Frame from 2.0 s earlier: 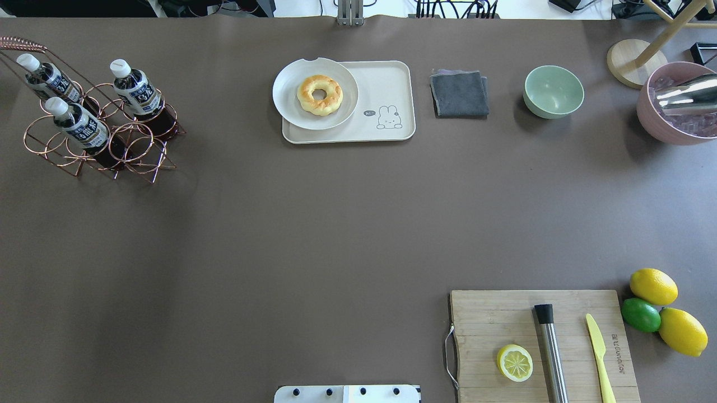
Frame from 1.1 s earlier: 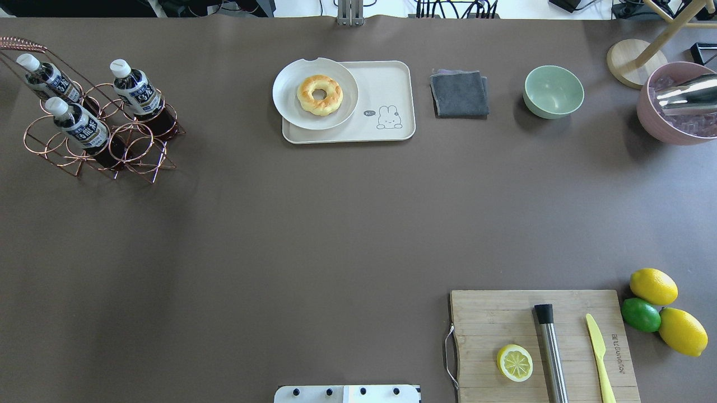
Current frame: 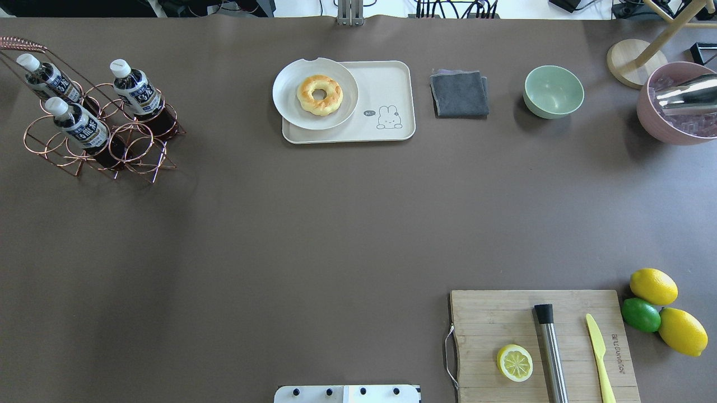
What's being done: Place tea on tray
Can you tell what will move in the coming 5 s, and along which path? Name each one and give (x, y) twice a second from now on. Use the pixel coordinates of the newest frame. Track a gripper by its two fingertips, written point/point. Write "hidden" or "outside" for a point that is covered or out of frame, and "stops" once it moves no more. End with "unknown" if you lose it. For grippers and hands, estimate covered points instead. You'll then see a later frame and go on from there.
robot's left gripper: outside outside outside outside outside outside outside outside/(22, 160) (15, 129)/(66, 136) (29, 114)/(77, 129) (32, 110)/(77, 123)

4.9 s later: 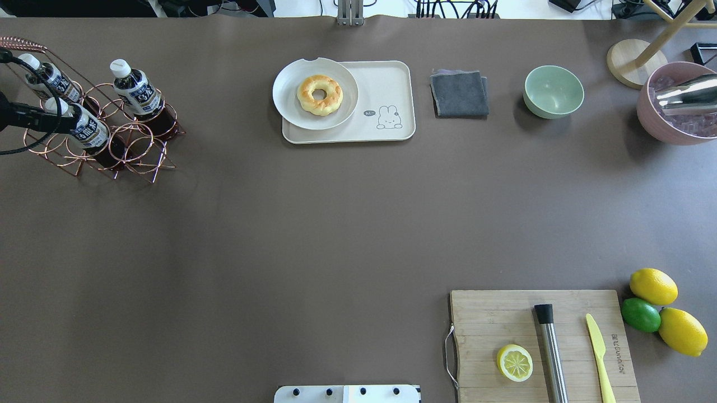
dark tea bottle with white cap: (88, 137) (88, 137) (88, 137) (88, 137) (87, 137) (66, 119) (46, 95) (21, 115) (58, 134) (120, 113) (215, 130)
robot's left gripper: (33, 111)/(78, 124) (28, 106)/(73, 118) (38, 100)/(80, 111) (49, 100)/(75, 107) (56, 103)/(72, 108) (27, 82)/(43, 84) outside/(0, 51) outside outside/(8, 88) (75, 61)/(96, 62) (185, 82)/(207, 82)

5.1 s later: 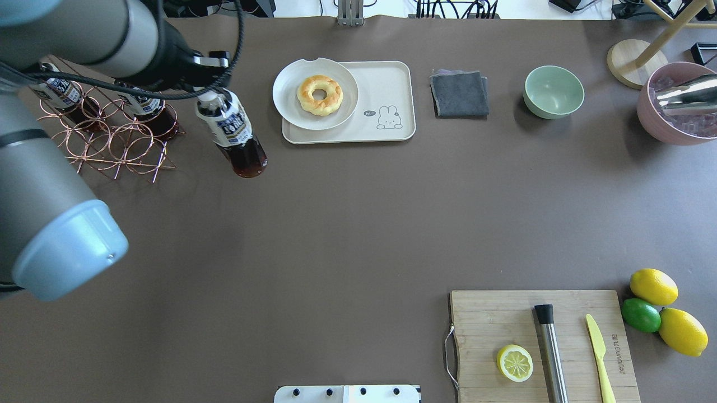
dark tea bottle with white cap: (231, 133) (309, 175) (337, 199) hidden hidden hidden hidden hidden (356, 226) stops
robot's left gripper: (204, 90)/(225, 89) (295, 147)/(316, 145) (322, 177)/(342, 176) (330, 191)/(350, 191) (337, 199)/(357, 199) (343, 205)/(362, 205) (342, 205)/(362, 205) (333, 201)/(368, 202) (315, 176)/(371, 179) (224, 129)/(280, 136) (66, 98)/(124, 111)
robot's right gripper: outside outside outside outside outside outside outside outside outside outside (711, 126)/outside

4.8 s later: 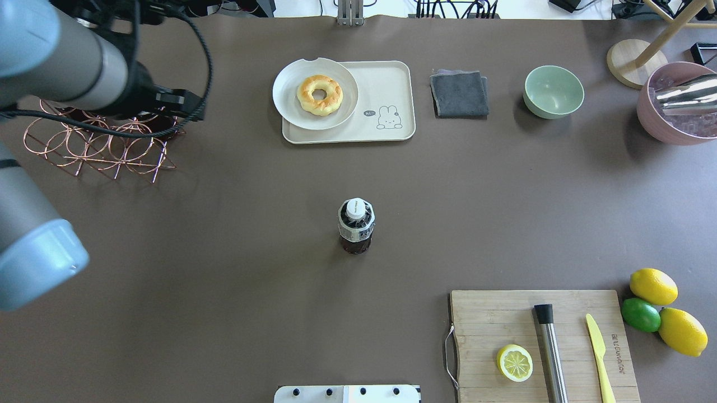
robot's left gripper: (136, 105)/(193, 115) outside/(19, 107) outside outside outside outside stops
robot's right gripper: outside (686, 125)/outside (598, 109)/(645, 108) (490, 111)/(540, 109) (425, 157)/(474, 154) (388, 168)/(439, 169) (354, 186)/(408, 189) (332, 206)/(387, 209) (333, 217)/(375, 219) (338, 216)/(375, 217) (336, 209)/(373, 210)

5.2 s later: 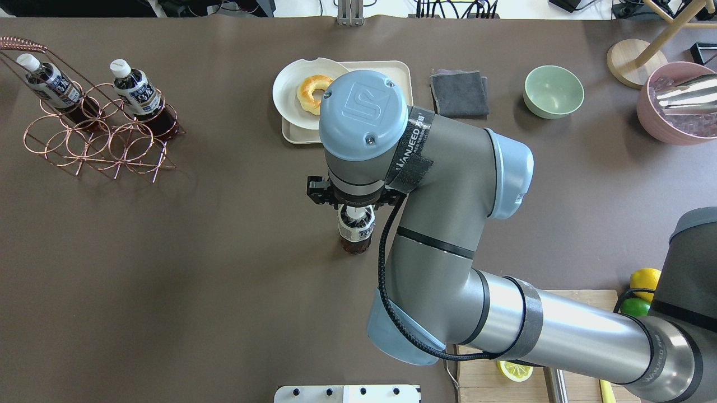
dark tea bottle with white cap: (356, 226) (356, 226) (356, 226) (357, 227) (360, 223) (371, 184) (382, 129) (392, 81) (398, 59) (390, 63) (387, 72)
robot's right gripper: (335, 206)/(371, 207) (334, 203)/(371, 204) (337, 204)/(371, 204) (346, 205)/(364, 206) (347, 200)/(366, 201) (362, 161)/(380, 162) (371, 95)/(388, 96) (385, 46)/(402, 47) (391, 27)/(407, 28) (382, 36)/(397, 36) (380, 43)/(395, 43)

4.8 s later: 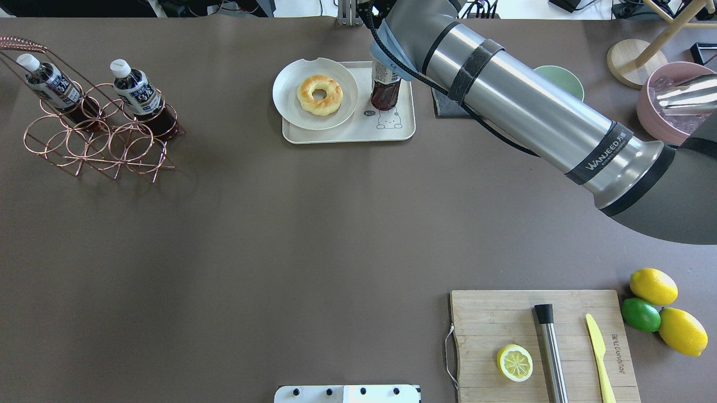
robot's right gripper: (380, 42)/(395, 42) (378, 41)/(400, 41) (365, 25)/(411, 26) (403, 25)/(452, 29) (497, 43)/(546, 46) (642, 85)/(689, 75) outside outside outside outside outside

